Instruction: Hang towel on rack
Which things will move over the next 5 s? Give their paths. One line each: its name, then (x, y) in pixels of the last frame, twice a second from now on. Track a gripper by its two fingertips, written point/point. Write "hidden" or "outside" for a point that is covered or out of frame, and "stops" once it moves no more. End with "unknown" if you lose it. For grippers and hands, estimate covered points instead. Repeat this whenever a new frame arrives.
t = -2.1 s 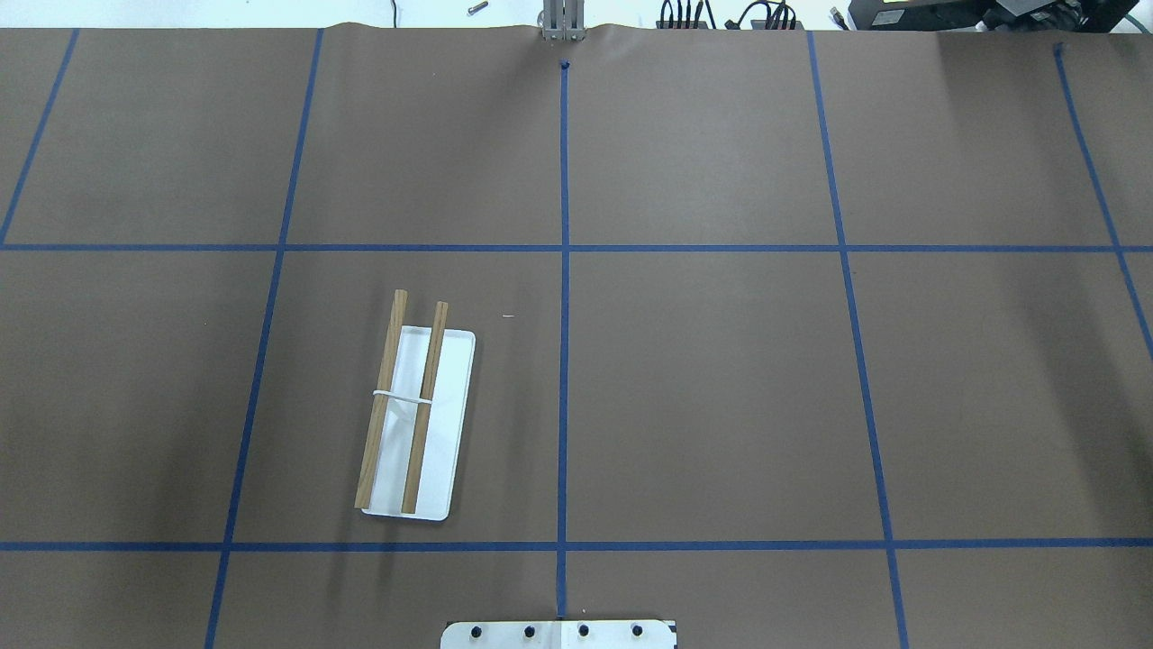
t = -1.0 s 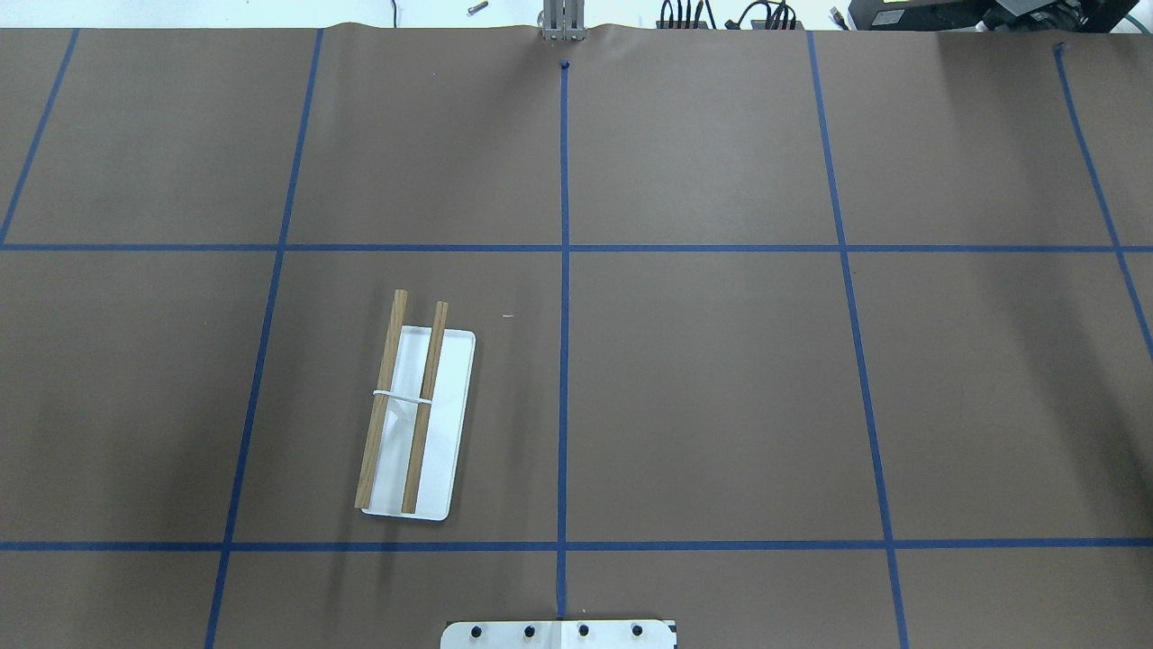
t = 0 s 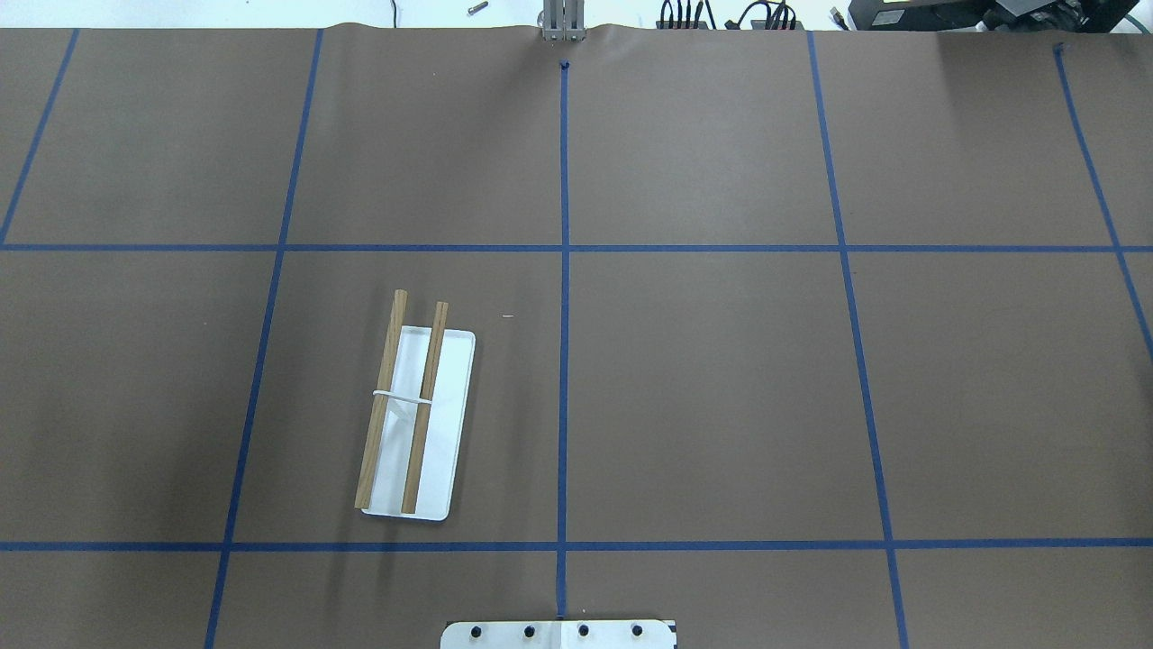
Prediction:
blue and grey towel: hidden hidden hidden (1144, 249) (1089, 213) (992, 150) (811, 168) (675, 205) (602, 230) (570, 251) (539, 272)
robot's left gripper: outside outside outside outside outside outside outside (95, 116)/(156, 98) (285, 141)/(339, 91) (395, 178)/(442, 116) (441, 211)/(488, 152)
robot's right gripper: outside outside outside outside outside (1010, 84)/(1012, 83) (819, 112)/(822, 111) (676, 142)/(679, 142) (587, 171)/(590, 172) (537, 198)/(541, 198) (521, 216)/(524, 215)

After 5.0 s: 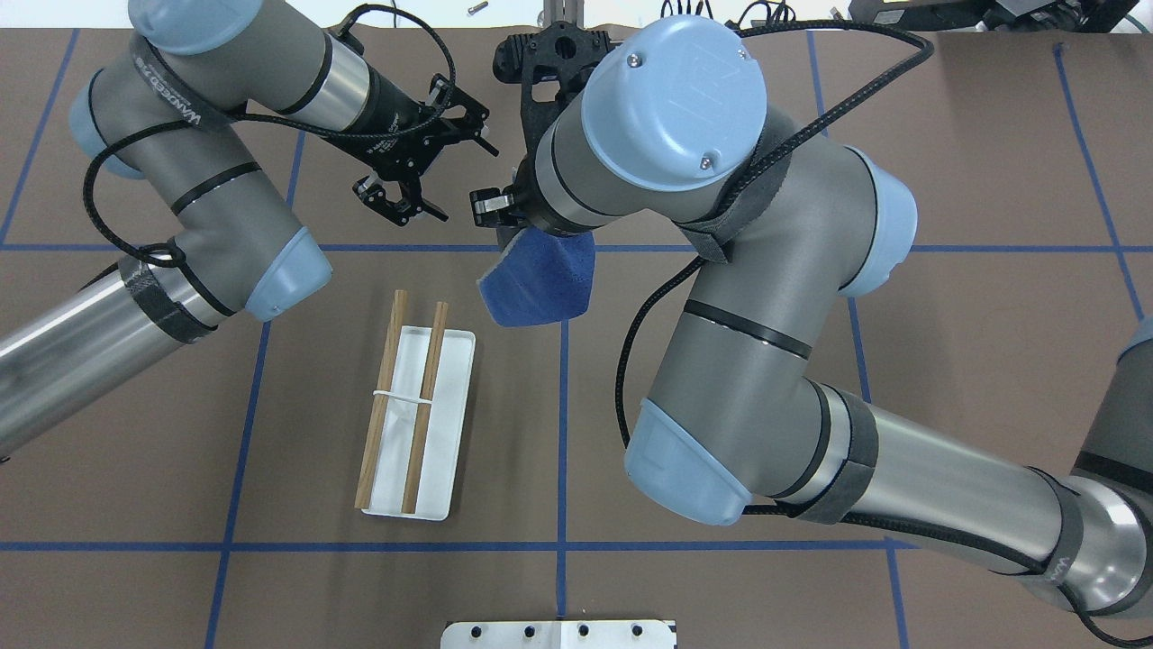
blue and grey towel: (539, 272) (539, 274) (530, 273) (495, 269) (509, 291) (475, 319) (440, 336) (411, 344) (393, 350) (407, 350) (413, 350)
robot's left gripper: (441, 211)/(488, 152) (467, 227)/(502, 186) (490, 212)/(490, 211) (494, 204)/(494, 203) (494, 212)/(495, 211) (444, 276)/(445, 276) (374, 320)/(375, 319) (310, 333)/(311, 332) (295, 331)/(300, 328) (248, 308)/(300, 275) (147, 224)/(206, 209)
robot's right gripper: (521, 216)/(524, 215) (519, 219)/(522, 218) (524, 224)/(528, 222) (553, 249)/(616, 230) (640, 202)/(717, 187) (736, 157)/(807, 142) (809, 124)/(876, 104) (867, 103)/(932, 79) (954, 80)/(1015, 53) (1010, 77)/(1071, 50) (1112, 119)/outside

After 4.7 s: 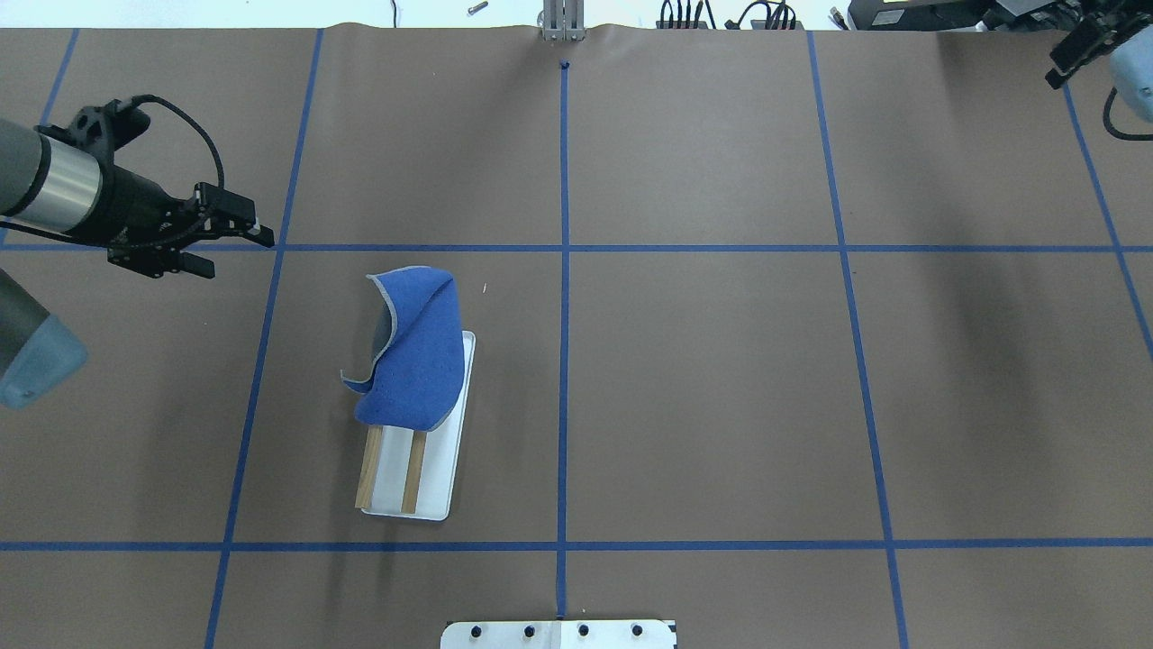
robot's left gripper: (215, 272)/(271, 244) (85, 192)/(149, 188) outside outside outside outside stops
robot's right gripper: (1054, 84)/(1117, 59) outside outside outside outside outside outside outside outside stops

